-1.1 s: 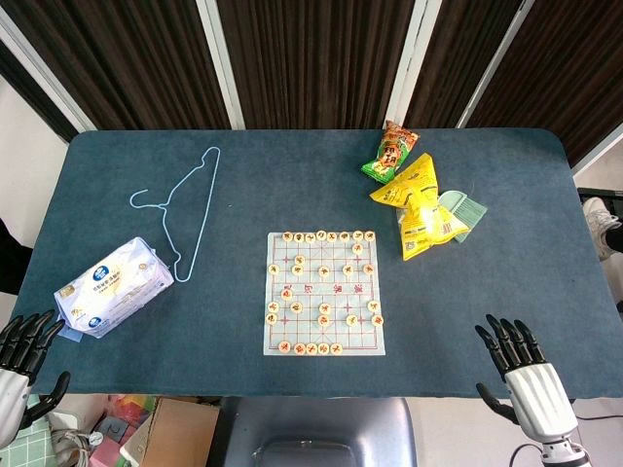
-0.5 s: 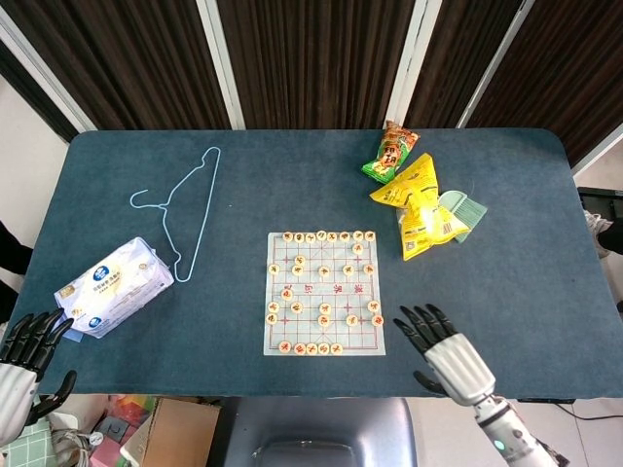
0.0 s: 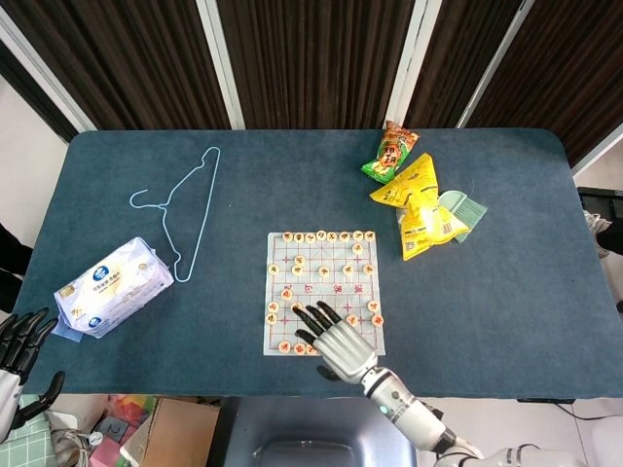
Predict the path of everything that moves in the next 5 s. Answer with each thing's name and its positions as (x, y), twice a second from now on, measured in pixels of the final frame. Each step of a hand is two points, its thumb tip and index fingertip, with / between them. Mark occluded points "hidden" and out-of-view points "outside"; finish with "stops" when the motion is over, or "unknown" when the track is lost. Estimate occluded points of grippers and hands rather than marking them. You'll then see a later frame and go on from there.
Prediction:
round xiangqi piece with red character: (300, 348) (300, 348) (300, 348) (300, 349) (300, 347) (294, 338) (270, 315) stops
left robot hand: (60, 372)/(56, 319) (56, 374)/(53, 320) (56, 376)/(53, 322) (56, 376)/(53, 323) (56, 376)/(52, 323) (55, 376)/(50, 323) stops
right robot hand: (318, 368)/(296, 333) (299, 360)/(283, 334) (303, 357)/(291, 336) (303, 356)/(292, 338) (302, 354)/(292, 337) (295, 346)/(288, 329) (272, 323)/(268, 307) (268, 324)/(263, 310) (271, 325)/(265, 310) (283, 323)/(270, 295) (298, 321)/(275, 275)

